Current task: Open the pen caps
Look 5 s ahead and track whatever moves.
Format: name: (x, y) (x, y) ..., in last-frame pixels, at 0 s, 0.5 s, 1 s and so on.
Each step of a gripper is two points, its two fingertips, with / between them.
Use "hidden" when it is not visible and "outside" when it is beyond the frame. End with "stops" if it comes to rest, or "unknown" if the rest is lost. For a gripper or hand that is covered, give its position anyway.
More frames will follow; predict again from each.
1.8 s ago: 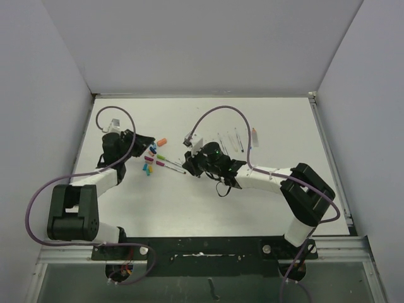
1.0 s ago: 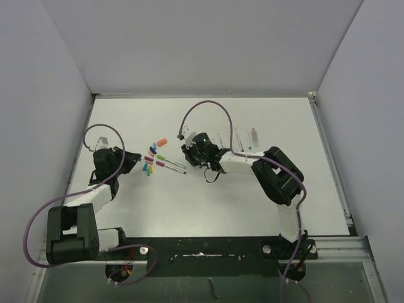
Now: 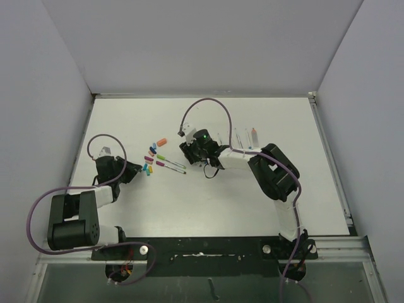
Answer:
white pen with lime end: (173, 162) (173, 162) (173, 162) (173, 162) (173, 162) (173, 162) (173, 162) (176, 162) (175, 154) (177, 157) (177, 157)
lime green cap: (161, 157) (161, 157) (161, 157) (161, 157) (161, 157) (161, 157) (162, 156) (167, 155) (165, 146) (167, 149) hidden
robot's left gripper: (139, 168)/(140, 166) (137, 168)/(140, 165) (131, 164)/(137, 157) (128, 165)/(138, 152) (129, 165)/(139, 152) (129, 164)/(139, 151) (129, 162)/(139, 149) (133, 161)/(143, 148) (149, 160)/(159, 149) (158, 154)/(167, 145) (165, 149)/(169, 145)
robot's right gripper: (186, 156)/(192, 150) (179, 158)/(185, 151) (173, 157)/(179, 150) (172, 160)/(177, 152) (172, 164)/(177, 157) (171, 164)/(176, 157) (171, 162)/(173, 160) (177, 161)/(178, 159) (174, 151)/(176, 149) (175, 157)/(177, 155) (174, 158)/(176, 156)

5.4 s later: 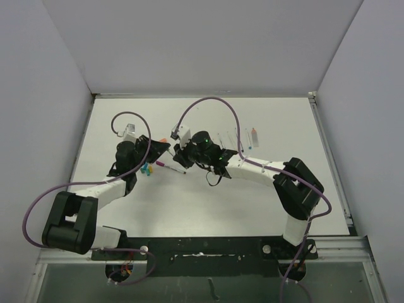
white pen with lime end: (177, 158) (179, 160) (181, 161) (182, 162) (182, 162) (182, 162) (184, 164) (192, 168) (192, 163) (189, 161) (188, 159)
robot's left gripper: (168, 145)/(169, 144) (169, 145)/(170, 144) (172, 147)/(173, 146) (172, 148)/(173, 147) (173, 149)/(174, 148) (172, 148)/(173, 147) (173, 149)/(174, 148) (148, 135)/(149, 133) (150, 145)/(151, 144) (150, 160)/(152, 159) (151, 167)/(153, 166)
robot's right gripper: (174, 158)/(176, 156) (171, 161)/(178, 153) (173, 156)/(175, 154) (172, 157)/(174, 155) (172, 160)/(175, 155) (173, 159)/(175, 156) (176, 160)/(177, 158) (188, 169)/(190, 167) (185, 161)/(187, 159) (180, 158)/(182, 156) (180, 159)/(182, 157)

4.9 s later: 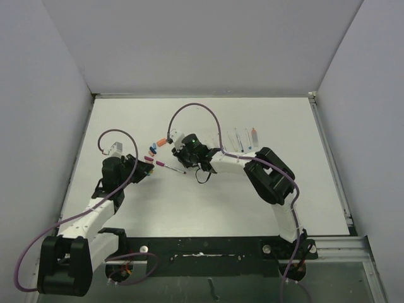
white pen with magenta end: (172, 168) (172, 168) (172, 168) (172, 168) (172, 168) (172, 168) (173, 168) (175, 169) (176, 170) (178, 165) (179, 162)
magenta cap: (160, 163) (160, 163) (160, 163) (160, 163) (160, 163) (160, 163) (162, 163) (163, 163) (165, 163) (168, 158) (170, 155)
robot's left gripper: (151, 166)/(152, 165) (153, 169)/(154, 168) (154, 172)/(155, 171) (154, 174)/(155, 173) (153, 174)/(156, 171) (142, 169)/(153, 159) (139, 169)/(150, 158) (137, 165)/(148, 153) (139, 164)/(150, 153) (156, 163)/(165, 155) (168, 154)/(174, 149)
robot's right gripper: (180, 159)/(182, 157) (180, 158)/(183, 155) (178, 158)/(184, 152) (172, 162)/(178, 155) (168, 167)/(173, 159) (169, 170)/(173, 163) (170, 169)/(172, 165) (169, 169)/(171, 166) (174, 169)/(175, 167) (175, 162)/(177, 159) (177, 163)/(179, 160)

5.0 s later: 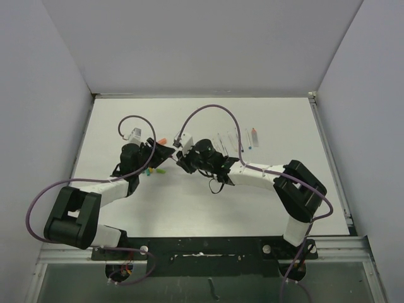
white pen with magenta end: (179, 162) (180, 163) (182, 166) (184, 167) (186, 166) (188, 165) (193, 170) (187, 167) (182, 164) (183, 163) (186, 163)
robot's left gripper: (168, 154)/(174, 149) (173, 150)/(173, 149) (175, 152)/(176, 151) (176, 152)/(177, 151) (176, 151)/(177, 150) (177, 149)/(178, 148) (155, 135)/(156, 134) (150, 143)/(151, 142) (150, 154)/(151, 154) (152, 162)/(153, 161) (155, 156)/(157, 155)
robot's right gripper: (177, 163)/(179, 160) (177, 163)/(179, 160) (174, 166)/(181, 157) (176, 162)/(179, 158) (177, 161)/(179, 158) (178, 160)/(180, 158) (189, 169)/(191, 167) (181, 164)/(184, 162) (175, 163)/(177, 161) (176, 161)/(180, 158) (186, 158)/(193, 152)

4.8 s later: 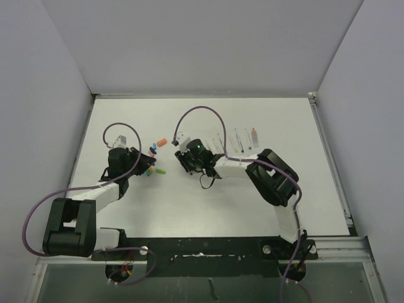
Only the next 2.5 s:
robot's left gripper: (153, 160)/(155, 159) (156, 155)/(157, 154) (157, 157)/(159, 155) (153, 156)/(159, 151) (127, 149)/(143, 140) (109, 168)/(126, 158)
robot's right gripper: (181, 163)/(186, 158) (192, 151)/(201, 144) (203, 154)/(213, 147) (208, 152)/(218, 145) (229, 153)/(255, 148) (283, 160)/(308, 169)

